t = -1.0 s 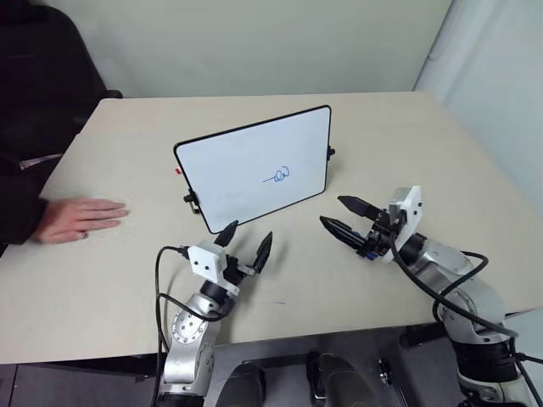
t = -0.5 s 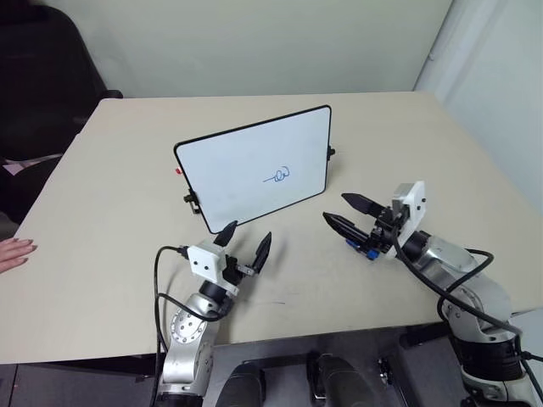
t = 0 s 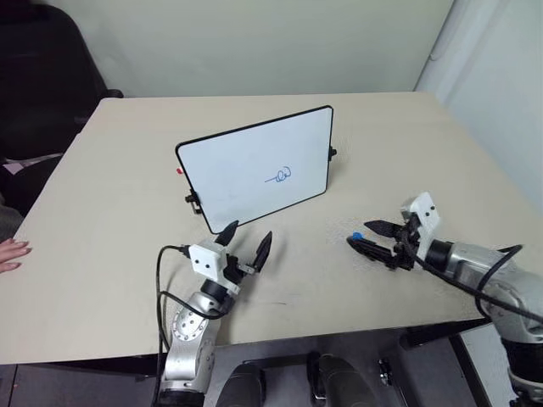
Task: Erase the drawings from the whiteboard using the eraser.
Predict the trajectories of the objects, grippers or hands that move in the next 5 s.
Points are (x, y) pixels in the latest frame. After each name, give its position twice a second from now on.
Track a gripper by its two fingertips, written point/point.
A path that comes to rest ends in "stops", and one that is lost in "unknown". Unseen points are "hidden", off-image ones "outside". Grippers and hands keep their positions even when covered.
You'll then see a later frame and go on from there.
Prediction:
blue eraser: (363, 248) (363, 248) (363, 248) (353, 237) (309, 189) (299, 173) (277, 173) (249, 181) (241, 183) (261, 179) (273, 176)
left gripper: (238, 220)/(271, 231) (243, 221)/(276, 232) (243, 221)/(276, 232) (242, 221)/(274, 232) (238, 218)/(270, 229) (232, 220)/(265, 231) (233, 221)/(266, 232) (234, 222)/(266, 231) (227, 223)/(260, 232) (221, 220)/(255, 229) (220, 219)/(254, 228)
right gripper: (346, 239)/(364, 224) (356, 252)/(373, 240) (357, 256)/(371, 244) (348, 241)/(359, 235) (304, 195)/(315, 190) (295, 181)/(306, 174) (272, 179)/(283, 170) (244, 187)/(254, 176) (237, 190)/(245, 178) (257, 184)/(265, 173) (268, 180)/(275, 169)

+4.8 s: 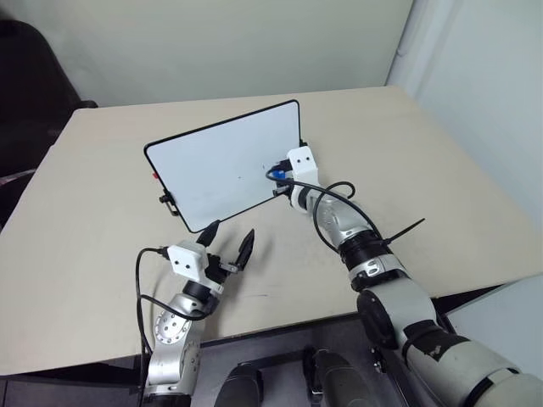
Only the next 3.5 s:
blue eraser: (280, 176) (262, 176) (245, 181) (227, 186) (235, 184) (279, 186) (325, 218) (345, 247)
left gripper: (220, 220)/(254, 228) (220, 219)/(254, 228) (221, 221)/(255, 230) (223, 223)/(256, 232) (223, 223)/(256, 232) (223, 222)/(257, 231) (230, 220)/(263, 231) (239, 220)/(271, 231)
right gripper: (274, 180)/(282, 169) (258, 181)/(265, 170) (242, 187)/(249, 177) (226, 192)/(233, 183) (233, 191)/(241, 180) (277, 193)/(286, 182) (322, 224)/(331, 214) (344, 255)/(352, 239)

